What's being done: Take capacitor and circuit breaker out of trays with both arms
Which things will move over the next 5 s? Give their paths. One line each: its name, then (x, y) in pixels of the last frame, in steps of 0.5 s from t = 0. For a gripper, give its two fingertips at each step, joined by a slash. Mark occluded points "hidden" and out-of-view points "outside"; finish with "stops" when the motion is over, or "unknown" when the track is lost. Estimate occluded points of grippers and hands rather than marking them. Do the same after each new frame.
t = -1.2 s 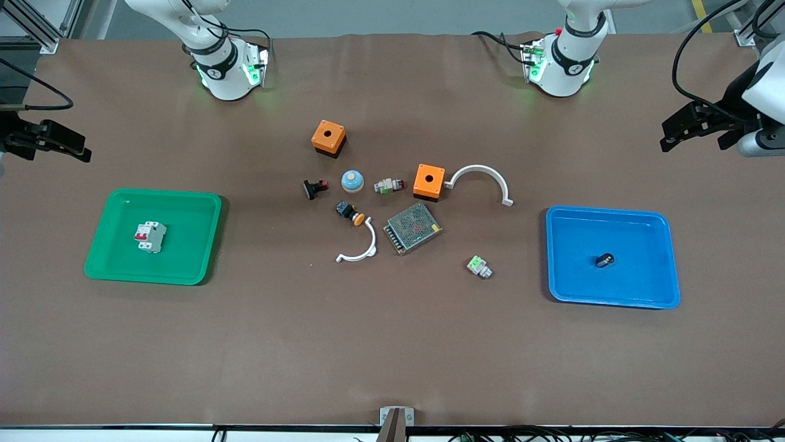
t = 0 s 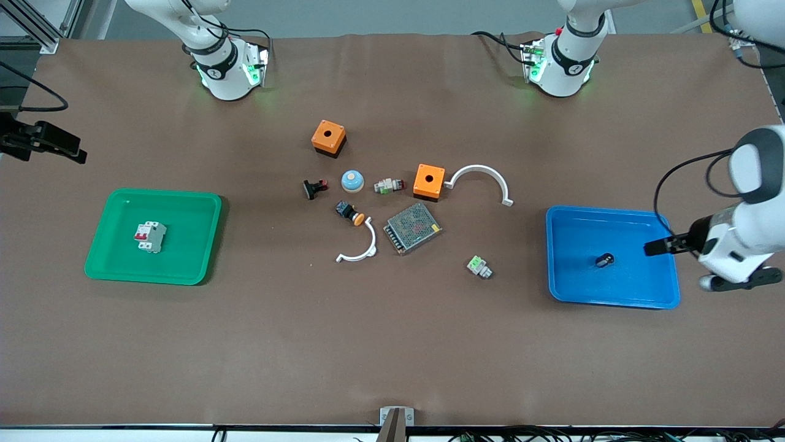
white and red circuit breaker: (150, 236) (150, 236) (150, 236) (150, 236) (150, 236) (150, 236) (160, 234) (225, 230) (313, 228) (323, 239) (323, 239)
small black capacitor: (605, 260) (605, 260) (605, 260) (605, 260) (604, 260) (600, 257) (543, 235) (492, 222) (469, 218) stops
robot's left gripper: (646, 252)/(685, 246) (614, 258)/(648, 252) (599, 259)/(629, 254) (595, 260)/(619, 256) (600, 260)/(611, 259) (595, 259)/(608, 258) (537, 238)/(550, 236) (487, 220)/(500, 217) (471, 218)/(482, 214) (469, 217)/(480, 213) (467, 224)/(489, 217)
robot's right gripper: (31, 156)/(83, 159) (40, 194)/(84, 196) (84, 222)/(120, 223) (109, 234)/(142, 234) (124, 232)/(154, 231) (140, 235)/(155, 235) (144, 237)/(157, 237) (206, 226)/(221, 227) (314, 226)/(327, 228) (316, 237)/(329, 240) (306, 231)/(334, 236)

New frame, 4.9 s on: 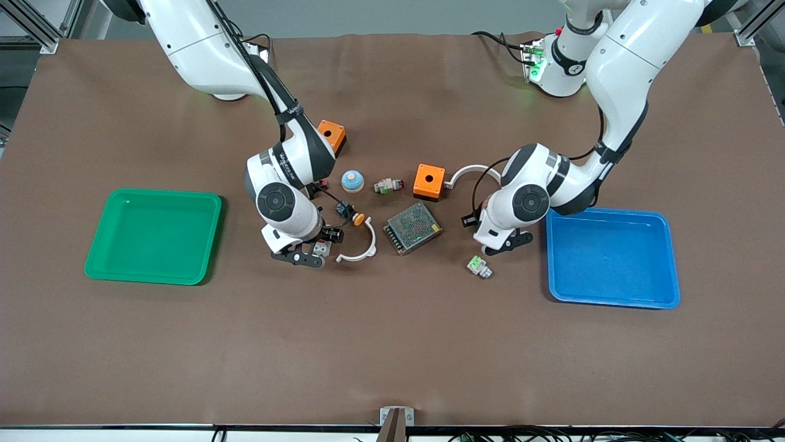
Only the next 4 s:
robot's left gripper: (468, 220)/(485, 214) (495, 255)/(526, 243) (568, 278)/(606, 263) (607, 284)/(652, 274) (628, 276)/(675, 265) (649, 239)/(700, 228) (670, 195)/(725, 189) (681, 163)/(732, 159) (669, 157)/(720, 154)
robot's right gripper: (310, 235)/(334, 240) (268, 186)/(305, 194) (159, 137)/(201, 143) (72, 146)/(115, 147) (24, 149)/(76, 151) (7, 160)/(62, 162) (17, 168)/(71, 169) stops

